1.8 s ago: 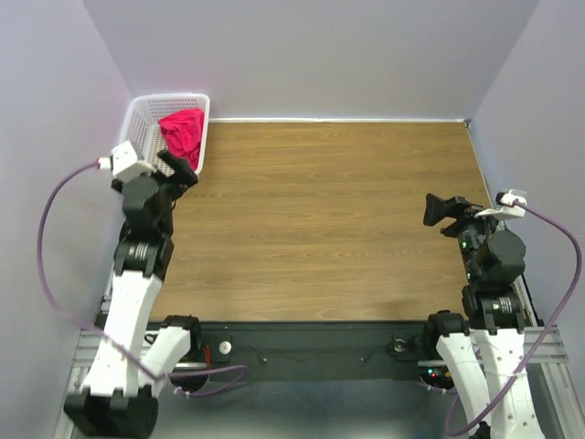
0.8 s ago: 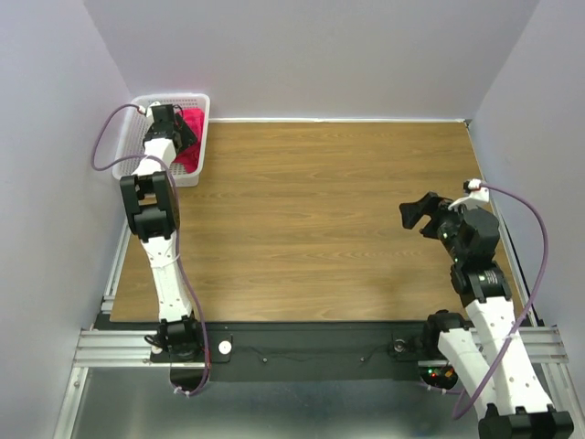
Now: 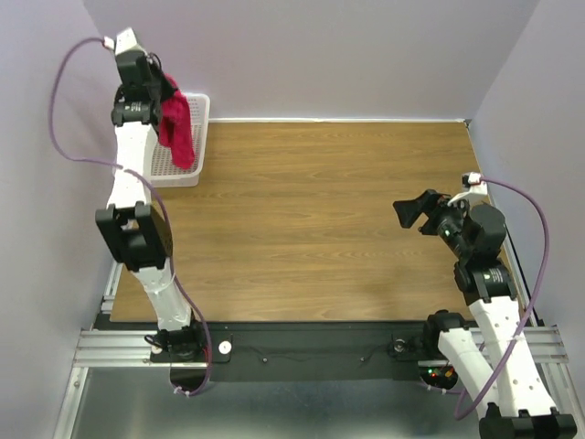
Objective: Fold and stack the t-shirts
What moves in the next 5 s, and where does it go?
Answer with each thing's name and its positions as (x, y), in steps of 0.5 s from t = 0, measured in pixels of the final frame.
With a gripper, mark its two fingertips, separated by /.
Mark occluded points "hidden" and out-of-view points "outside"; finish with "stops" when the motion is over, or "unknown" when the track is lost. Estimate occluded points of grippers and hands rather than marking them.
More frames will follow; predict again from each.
red t-shirt: (174, 121) (299, 136) (345, 208) (357, 219) (357, 219) (357, 214) (310, 137) (323, 190) (334, 228) (334, 228) (335, 224)
robot's left gripper: (169, 83)/(169, 83) (254, 92)/(274, 92) (249, 195)/(272, 194) (268, 202)/(287, 202) (259, 213)/(278, 212) (259, 211)/(278, 210) (257, 208)/(276, 206) (254, 208)/(273, 206) (272, 224)/(290, 223) (297, 233)/(314, 233) (305, 236)/(305, 236)
robot's right gripper: (393, 202)/(418, 204) (400, 192)/(426, 193) (379, 196)/(403, 199) (323, 196)/(334, 195) (322, 207)/(329, 206) (329, 185)/(329, 185) (350, 91)/(350, 91) (389, 206)/(410, 209) (344, 224)/(363, 222) (328, 241)/(344, 238) (345, 242)/(345, 242)

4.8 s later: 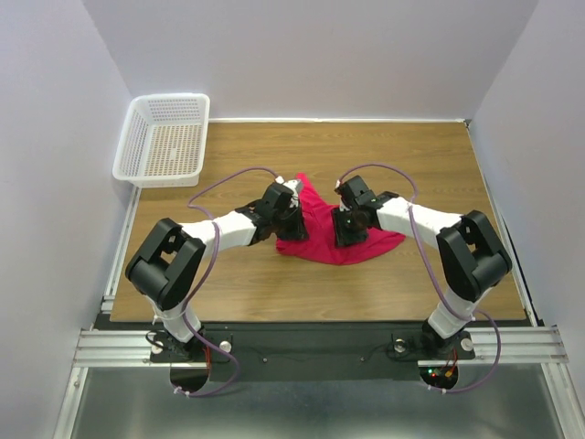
red t-shirt: (335, 229) (336, 216) (328, 223) (320, 230) stops
robot's left gripper: (308, 237)/(308, 237) (283, 216)/(283, 216) (263, 212)/(263, 212) (234, 241)/(251, 237) (257, 218)/(269, 216) (263, 233)/(271, 233) (258, 227)/(269, 226) (258, 229)/(269, 229) (257, 230)/(268, 230) (244, 199)/(257, 199) (243, 206)/(256, 205)
robot's right gripper: (335, 247)/(342, 246) (421, 199)/(421, 199) (409, 191)/(424, 198) (365, 219)/(381, 222) (357, 218)/(370, 218) (413, 172)/(427, 177) (386, 191)/(401, 197) (381, 204)/(392, 208) (387, 195)/(387, 195) (381, 199)/(387, 200) (385, 203)/(394, 204)

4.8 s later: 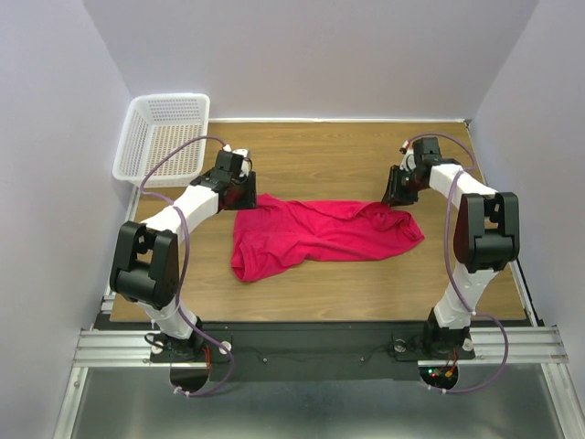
robot's left gripper: (243, 206)/(256, 205) (243, 207)/(256, 206) (243, 208)/(256, 208) (244, 208)/(257, 208) (243, 208)/(255, 207) (242, 195)/(255, 194) (246, 205)/(260, 201) (256, 192)/(270, 188) (260, 194)/(274, 191) (281, 197)/(281, 197) (280, 181)/(294, 184)
robot's right gripper: (381, 203)/(388, 204) (383, 203)/(389, 204) (379, 213)/(386, 214) (387, 213)/(387, 213) (391, 187)/(391, 187) (388, 188)/(388, 188) (389, 191)/(389, 191) stops

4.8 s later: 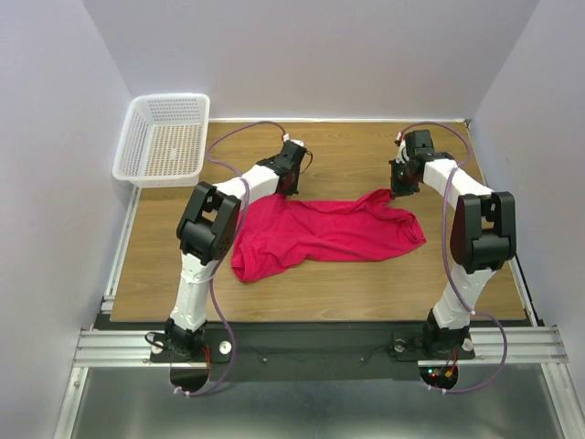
red t-shirt: (319, 230) (318, 229) (317, 229) (317, 228) (317, 213) (319, 136) (312, 98) (305, 128) (314, 144) (311, 116) (309, 139)
robot's left gripper: (286, 190)/(286, 190) (257, 170)/(272, 173) (240, 180)/(253, 183) (244, 183)/(255, 186) (253, 184)/(253, 184) (235, 149)/(235, 149) (149, 24)/(149, 24) (165, 60)/(165, 60) (195, 82)/(195, 82) (199, 42)/(199, 42) (181, 81)/(181, 81)
robot's right gripper: (390, 196)/(390, 196) (390, 195)/(390, 195) (390, 195)/(390, 195) (389, 195)/(389, 195) (389, 196)/(389, 196) (412, 136)/(412, 136) (477, 51)/(477, 51) (488, 68)/(488, 68) (454, 96)/(454, 96) (451, 64)/(451, 64) (463, 106)/(463, 106)

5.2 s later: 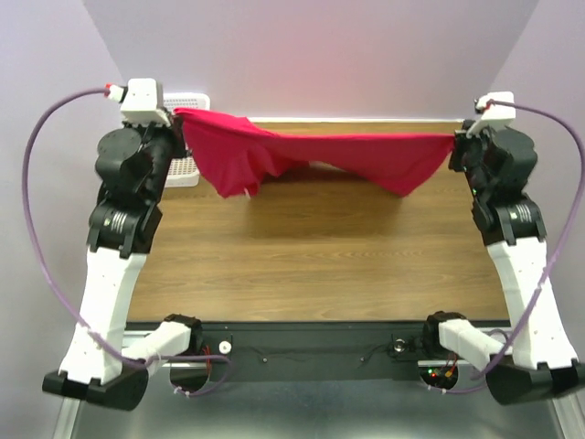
red t-shirt: (308, 154) (308, 182) (319, 232) (320, 243) (319, 236) (318, 226) (318, 226) (318, 229) (319, 233) (319, 238) (319, 241)
robot's left gripper: (179, 115)/(179, 115) (84, 84)/(84, 84) (207, 107)/(207, 107) (233, 148)/(233, 148) (233, 129)/(233, 129) (235, 131)/(235, 131) (232, 144)/(232, 144) (224, 152)/(224, 152) (226, 167)/(226, 167) (229, 176)/(229, 176) (232, 187)/(232, 187)
robot's right gripper: (461, 135)/(461, 135) (524, 106)/(524, 106) (439, 124)/(439, 124) (402, 174)/(402, 174) (406, 157)/(406, 157) (407, 156)/(407, 156) (410, 157)/(410, 157) (412, 159)/(412, 159) (415, 166)/(415, 166) (416, 170)/(416, 170) (416, 175)/(416, 175)

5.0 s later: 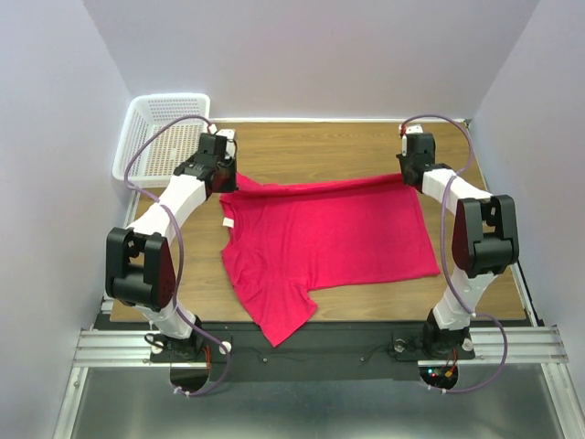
robot's left gripper: (233, 187)/(233, 187) (240, 202)/(240, 202) (231, 207)/(251, 206) (226, 196)/(248, 191) (243, 192)/(257, 189) (249, 201)/(262, 198) (248, 210)/(260, 206) (247, 209)/(260, 206) (247, 209)/(260, 206) (243, 212)/(257, 209) (242, 213)/(255, 211)
robot's right gripper: (416, 175)/(416, 175) (416, 188)/(416, 188) (408, 189)/(425, 187) (410, 175)/(424, 180) (412, 181)/(421, 195) (410, 187)/(415, 203) (407, 189)/(410, 204) (408, 199)/(408, 200) (414, 193)/(415, 194) (419, 192)/(424, 196) (405, 182)/(408, 183)

